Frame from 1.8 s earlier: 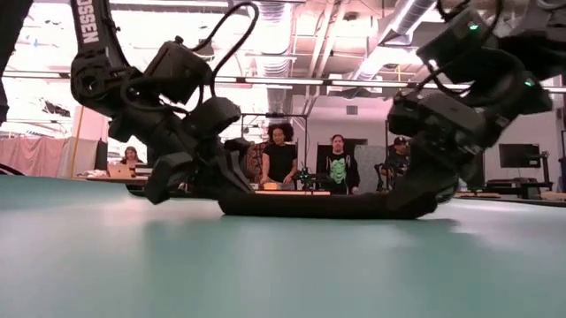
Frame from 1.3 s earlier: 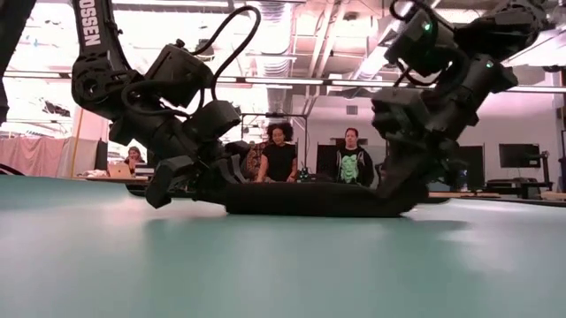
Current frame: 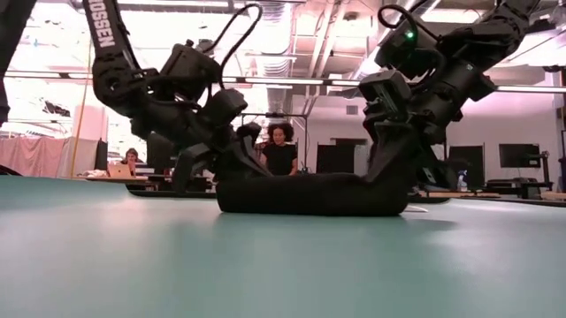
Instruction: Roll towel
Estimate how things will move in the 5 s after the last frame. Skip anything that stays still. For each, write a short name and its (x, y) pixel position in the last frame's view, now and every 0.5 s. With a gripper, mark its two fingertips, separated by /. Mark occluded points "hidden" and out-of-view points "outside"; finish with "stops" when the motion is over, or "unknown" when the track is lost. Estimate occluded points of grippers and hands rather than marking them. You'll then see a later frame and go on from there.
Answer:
black towel: (312, 195) (319, 197) (316, 192) (314, 191) (311, 190) (308, 190) (300, 195) (297, 196) (295, 197) (295, 197) (311, 199)
left gripper: (272, 178)/(274, 176) (259, 195)/(264, 190) (258, 191)/(263, 185) (260, 177)/(264, 172) (262, 162)/(265, 158) (266, 150)/(268, 147) (272, 158)/(274, 155) (263, 187)/(267, 184) (256, 192)/(259, 189) (252, 193)/(256, 190) (259, 197)/(263, 195)
right gripper: (365, 184)/(371, 182) (378, 195)/(382, 191) (386, 196)/(388, 191) (377, 188)/(380, 185) (368, 180)/(373, 179) (359, 178)/(364, 178) (349, 193)/(354, 191) (346, 193)/(352, 191) (343, 191)/(348, 189) (332, 177)/(338, 175) (328, 147)/(333, 147)

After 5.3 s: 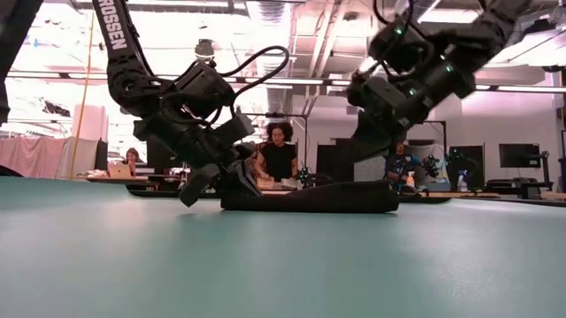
black towel: (311, 199) (311, 201) (300, 201) (298, 203) (298, 203) (297, 201) (296, 201) (295, 201) (298, 196) (292, 195) (280, 200)
left gripper: (259, 198)/(263, 195) (259, 198)/(263, 195) (251, 195)/(255, 193) (254, 160)/(257, 156) (267, 200)/(271, 197) (264, 200)/(268, 197) (263, 200)/(266, 197) (261, 200)/(265, 197) (258, 198)/(262, 194) (253, 195)/(258, 192) (247, 193)/(252, 189)
right gripper: (332, 163)/(336, 160) (337, 190)/(341, 187) (330, 200)/(334, 196) (329, 201)/(333, 197) (329, 193)/(333, 190) (350, 168)/(343, 160) (351, 183)/(344, 174) (351, 198)/(346, 187) (364, 188)/(360, 176) (362, 187)/(358, 175) (346, 203)/(337, 193)

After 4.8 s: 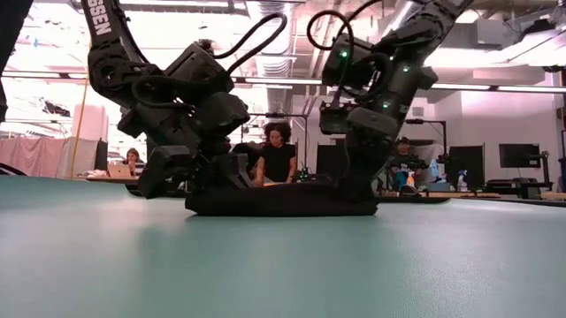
left gripper: (249, 193)/(253, 190) (238, 167)/(242, 163) (222, 152)/(227, 147) (222, 187)/(228, 182) (235, 189)/(239, 186) (230, 194)/(234, 191) (221, 200)/(226, 197) (218, 202)/(223, 199) (219, 201)/(224, 199) (216, 201)/(221, 199) (212, 201)/(217, 199)
right gripper: (344, 200)/(339, 191) (347, 204)/(335, 193) (347, 204)/(335, 193) (346, 203)/(336, 194) (346, 203)/(337, 194) (352, 200)/(345, 192) (360, 195)/(354, 190) (355, 188)/(351, 184) (342, 179)/(339, 175) (342, 196)/(339, 193) (354, 201)/(351, 199)

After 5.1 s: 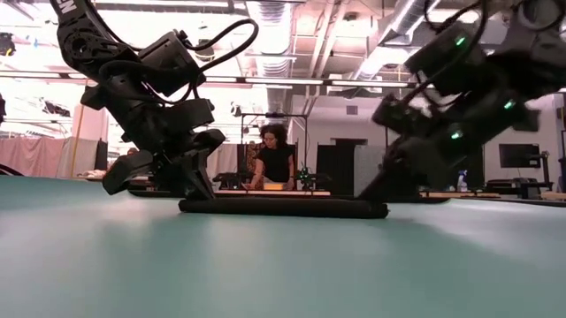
black towel: (283, 207) (282, 206) (282, 206) (283, 207) (285, 205) (293, 202) (302, 198) (307, 196) (309, 197) (305, 196) (301, 195)
left gripper: (211, 201)/(216, 199) (211, 201)/(216, 199) (212, 201)/(216, 199) (212, 201)/(217, 199) (213, 201)/(217, 199) (209, 204)/(214, 201) (197, 206)/(203, 203) (211, 202)/(217, 199) (243, 196)/(249, 193) (229, 202)/(238, 189) (215, 208)/(227, 185)
right gripper: (357, 201)/(354, 199) (345, 184)/(338, 174) (337, 184)/(329, 170) (336, 211)/(333, 197) (347, 208)/(347, 198) (359, 202)/(363, 193) (365, 192)/(371, 182) (368, 189)/(372, 178) (371, 192)/(374, 180) (369, 196)/(370, 187) (366, 201)/(365, 193)

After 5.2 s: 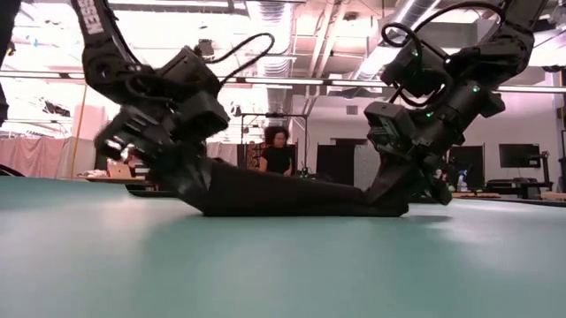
black towel: (300, 194) (300, 193) (300, 193) (301, 194) (308, 203) (306, 199) (305, 198) (303, 200) (300, 202) stops
left gripper: (210, 210)/(223, 184) (207, 129)/(211, 125) (233, 166)/(238, 163) (248, 172)/(252, 169) (246, 204)/(251, 201) (245, 203)/(250, 200) (245, 203)/(249, 200) (247, 188)/(251, 184) (250, 162)/(254, 158) (250, 178)/(254, 175) (249, 195)/(254, 193)
right gripper: (365, 203)/(363, 196) (365, 204)/(363, 197) (365, 204)/(363, 197) (365, 204)/(363, 198) (364, 204)/(362, 199) (365, 184)/(362, 180) (356, 175)/(353, 171) (351, 183)/(348, 179) (349, 199)/(347, 195) stops

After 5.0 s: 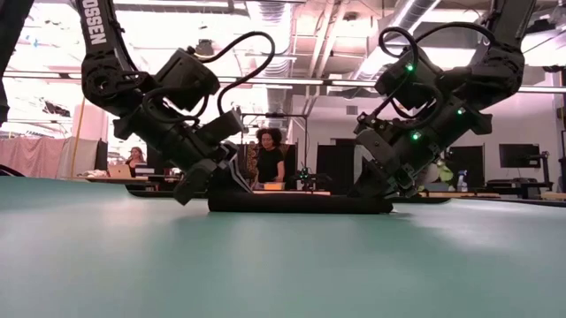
left gripper: (249, 195)/(254, 193) (247, 195)/(252, 192) (245, 194)/(249, 192) (236, 141)/(239, 138) (196, 79)/(199, 75) (161, 90)/(164, 87) (155, 105)/(157, 101) (154, 99)/(156, 95) (150, 96)/(152, 92) (147, 94)/(149, 89) (144, 92)/(146, 87)
right gripper: (349, 199)/(347, 195) (352, 198)/(350, 194) (355, 197)/(353, 194) (353, 171)/(351, 167) (374, 108)/(372, 104) (409, 87)/(407, 85) (428, 93)/(427, 88) (442, 90)/(441, 86) (444, 87)/(443, 83) (445, 84)/(444, 80) (447, 82)/(445, 78)

